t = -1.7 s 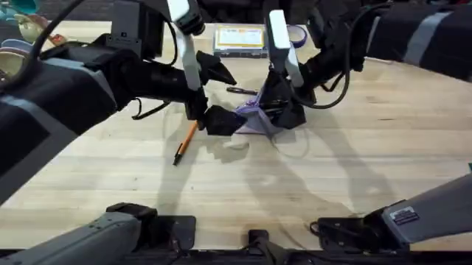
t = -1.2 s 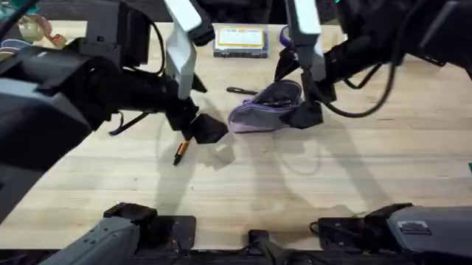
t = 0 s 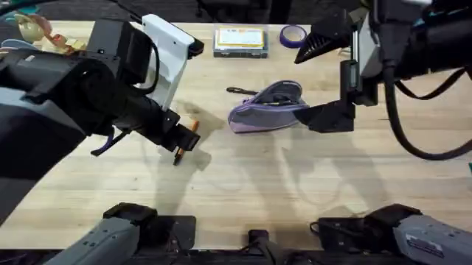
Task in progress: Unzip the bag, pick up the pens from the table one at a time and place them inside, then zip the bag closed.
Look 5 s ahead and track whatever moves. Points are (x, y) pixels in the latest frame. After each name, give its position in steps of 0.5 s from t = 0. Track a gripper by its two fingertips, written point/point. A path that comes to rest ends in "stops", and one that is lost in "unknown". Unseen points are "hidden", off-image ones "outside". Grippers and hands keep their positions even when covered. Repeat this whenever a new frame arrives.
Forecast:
orange pen: (187, 141) (187, 141) (187, 141) (183, 138) (186, 127) (235, 91) (289, 61) (295, 82) hidden hidden hidden
robot's left gripper: (156, 115)/(188, 135) (166, 119)/(195, 134) (177, 126)/(204, 140) (188, 130)/(195, 134) (191, 128)/(191, 128) (220, 57)/(221, 57) (299, 51)/(299, 51) (312, 68)/(312, 68) (284, 101)/(284, 101) (264, 91)/(290, 110) (268, 77)/(296, 95)
robot's right gripper: (293, 110)/(295, 62) (293, 112)/(295, 64) (293, 112)/(295, 64) (294, 112)/(295, 64) (297, 117)/(298, 68) (319, 131)/(324, 70) (325, 140)/(329, 77) stops

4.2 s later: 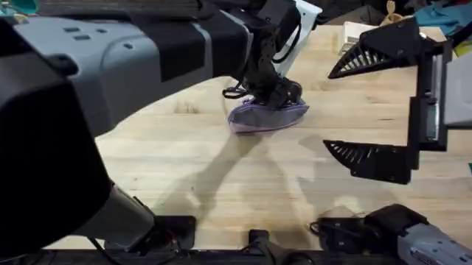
robot's left gripper: (277, 101)/(277, 101) (266, 89)/(292, 108) (254, 57)/(283, 75) (242, 46)/(259, 74) (235, 33)/(248, 65) (241, 48)/(241, 81) (244, 62)/(243, 91) (243, 77)/(246, 101) (242, 79)/(247, 101) (242, 81)/(247, 99) (245, 90)/(245, 90)

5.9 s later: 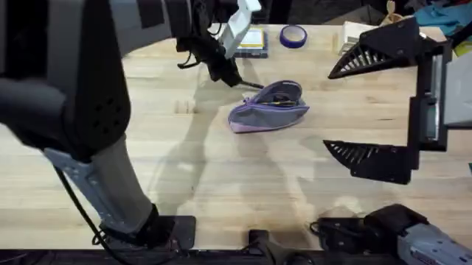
black pen: (246, 83) (248, 71) (253, 58) (280, 76) (290, 85) hidden hidden hidden hidden hidden hidden
robot's left gripper: (243, 78)/(243, 78) (244, 66)/(244, 66) (248, 53)/(248, 53) (278, 70)/(278, 70) (288, 79)/(289, 79) (279, 101)/(279, 101) (264, 96)/(289, 112) (269, 85)/(292, 106) (238, 65)/(258, 93) (215, 65)/(225, 98) (200, 58)/(200, 97)

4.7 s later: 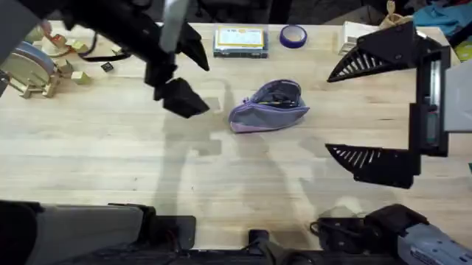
robot's left gripper: (210, 68)/(213, 104) (198, 54)/(198, 94) stops
robot's right gripper: (327, 144)/(328, 81) (328, 148)/(328, 85) (319, 131)/(325, 69) (276, 98)/(292, 62) (243, 80)/(265, 58) (239, 82)/(261, 61) (238, 81)/(260, 60) (232, 89)/(254, 72) (230, 95)/(251, 80) (228, 101)/(248, 88) (230, 109)/(250, 97)

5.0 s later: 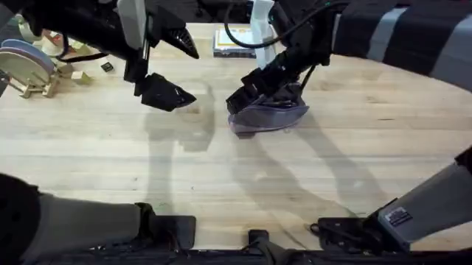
robot's left gripper: (199, 56)/(199, 94) (199, 56)/(199, 94) (199, 56)/(199, 94) (199, 56)/(199, 94) (199, 56)/(199, 94) (200, 59)/(200, 96) (214, 78)/(210, 104) (236, 97)/(231, 118) (248, 103)/(245, 113) (247, 107)/(247, 107) (249, 106)/(249, 106)
robot's right gripper: (230, 109)/(250, 97) (227, 112)/(245, 103) (229, 110)/(240, 105) (235, 107)/(235, 107) (238, 101)/(238, 101) (240, 96)/(240, 96) (240, 96)/(240, 96) (240, 96)/(240, 96) (240, 96)/(240, 96) (250, 91)/(250, 91) (273, 84)/(273, 84)

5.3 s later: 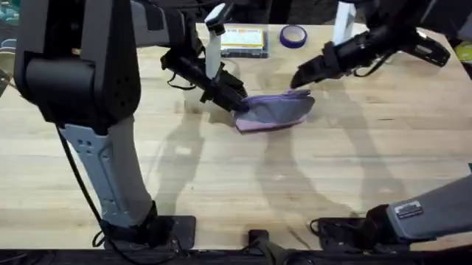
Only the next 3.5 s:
robot's left gripper: (251, 104)/(251, 104) (252, 105)/(252, 105) (249, 106)/(249, 106) (248, 106)/(248, 106) (248, 106)/(248, 106) (248, 106)/(248, 106) (251, 96)/(246, 118) (247, 69)/(243, 96)
robot's right gripper: (293, 82)/(293, 82) (330, 80)/(330, 80) (344, 95)/(344, 95) (340, 105)/(340, 105) (347, 85)/(349, 85) (335, 85)/(359, 79) (336, 85)/(359, 79) (339, 84)/(363, 76)

